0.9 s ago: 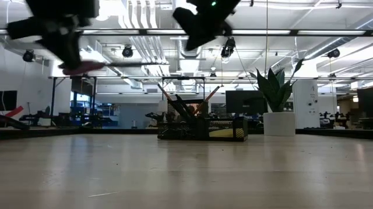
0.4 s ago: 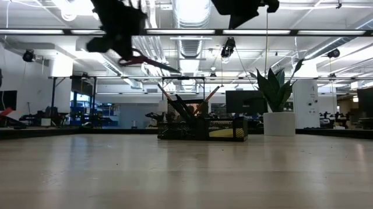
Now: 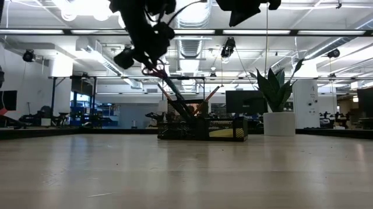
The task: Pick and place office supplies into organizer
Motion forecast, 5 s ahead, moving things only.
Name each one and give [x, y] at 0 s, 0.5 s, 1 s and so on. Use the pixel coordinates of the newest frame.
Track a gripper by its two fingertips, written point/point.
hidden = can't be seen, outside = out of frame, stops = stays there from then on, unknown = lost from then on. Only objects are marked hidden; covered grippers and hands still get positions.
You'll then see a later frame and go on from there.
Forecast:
red-handled scissors: [163, 80] [173, 96] [178, 103] stops
robot's left gripper: [152, 63]/[150, 65] [162, 74]/[159, 76] [172, 67]/[167, 71] [151, 24]/[153, 28] [151, 10]/[152, 5] outside outside outside [94, 37]/[91, 29] [95, 38]/[91, 30] [95, 39]/[92, 31]
robot's right gripper: [230, 26]/[232, 26] [230, 27]/[231, 27] [231, 29]/[232, 29] [231, 35]/[232, 35] [253, 35]/[253, 36] [281, 31]/[282, 32] outside [302, 6]/[302, 8] [293, 42]/[292, 44] [296, 53]/[295, 54] [299, 45]/[298, 46]

